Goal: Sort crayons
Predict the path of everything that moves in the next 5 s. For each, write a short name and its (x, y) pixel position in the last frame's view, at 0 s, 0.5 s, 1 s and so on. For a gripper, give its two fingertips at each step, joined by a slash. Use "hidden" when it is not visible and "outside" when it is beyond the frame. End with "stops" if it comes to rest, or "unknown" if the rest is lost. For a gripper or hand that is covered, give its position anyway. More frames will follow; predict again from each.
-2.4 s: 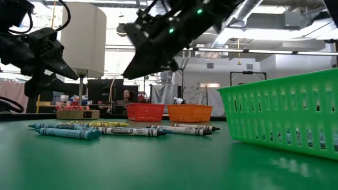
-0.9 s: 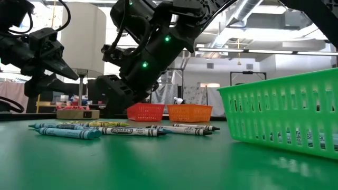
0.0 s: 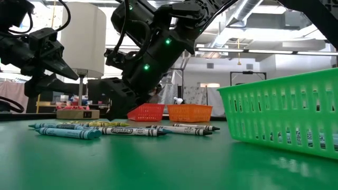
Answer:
yellow crayon: (109, 125) (110, 125) (111, 125) (111, 125) (109, 98) (124, 99) (138, 100) (147, 101) hidden hidden hidden
robot's right gripper: (110, 117)/(119, 114) (109, 123)/(118, 119) (112, 127)/(115, 125) (110, 121)/(110, 121) (109, 96)/(109, 96) (126, 85)/(126, 85) (144, 94)/(145, 94) (148, 100)/(148, 100) (148, 100)/(149, 100) (147, 100)/(150, 100) (118, 88)/(121, 88)

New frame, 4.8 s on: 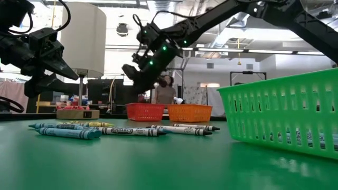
yellow crayon: (87, 123) (87, 123) (87, 123) (87, 123) (87, 123) (87, 123) (87, 123) (87, 123) (88, 123) (96, 118) (108, 109)
robot's right gripper: (131, 94)/(134, 94) (94, 82)/(97, 83) (85, 89)/(88, 89) (80, 107)/(84, 107) (80, 111)/(83, 110) (78, 115)/(87, 113) (78, 116)/(88, 114) (84, 126)/(94, 123) (89, 130)/(91, 130) (91, 122)/(91, 122) (104, 95)/(104, 95)

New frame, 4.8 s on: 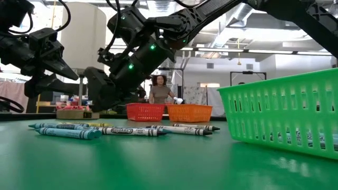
yellow crayon: (100, 111) (117, 106) (133, 102) (147, 98) hidden hidden hidden hidden hidden hidden hidden
robot's right gripper: (96, 109)/(96, 109) (122, 84)/(122, 84) (143, 90)/(143, 90) (144, 94)/(147, 94) (132, 89)/(136, 89) (100, 78)/(104, 79) (73, 85)/(78, 85) (66, 94)/(71, 93) (69, 123)/(74, 121) (81, 127)/(84, 126) (82, 124)/(82, 124)

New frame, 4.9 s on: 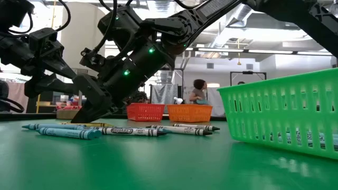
yellow crayon: (80, 125) (92, 122) (103, 97) (125, 83) hidden hidden hidden hidden hidden hidden hidden
robot's right gripper: (82, 124)/(82, 124) (85, 118)/(85, 118) (96, 94)/(97, 94) (120, 80)/(120, 80) (144, 93)/(145, 93) (145, 97)/(149, 97) (112, 84)/(115, 84) (71, 75)/(75, 76) (49, 77)/(55, 77) (50, 97)/(56, 97) (68, 120)/(72, 118)

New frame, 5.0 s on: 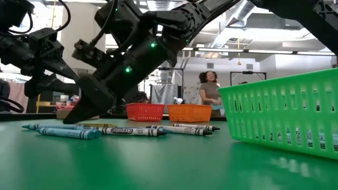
yellow crayon: (95, 125) (96, 125) (98, 125) (101, 125) (112, 84) (140, 88) hidden hidden hidden hidden hidden
robot's right gripper: (68, 120)/(72, 118) (71, 123)/(75, 121) (84, 134)/(87, 132) (92, 125)/(92, 125) (108, 81)/(108, 81) (137, 84)/(137, 84) (143, 87)/(145, 87) (140, 89)/(142, 89) (177, 89)/(179, 90) (211, 111)/(212, 110) (191, 106)/(197, 103)

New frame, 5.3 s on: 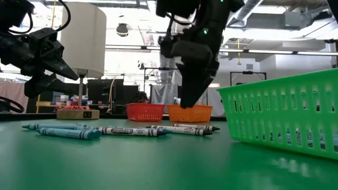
dark green crayon with pale wrapper: (196, 128) (200, 119) (204, 111) (208, 103) (274, 63) hidden hidden hidden hidden hidden hidden
robot's right gripper: (183, 107)/(189, 107) (194, 131)/(198, 129) (204, 133)/(204, 133) (205, 104)/(205, 104) (272, 60)/(272, 60) outside outside outside outside outside (209, 54)/(212, 57)

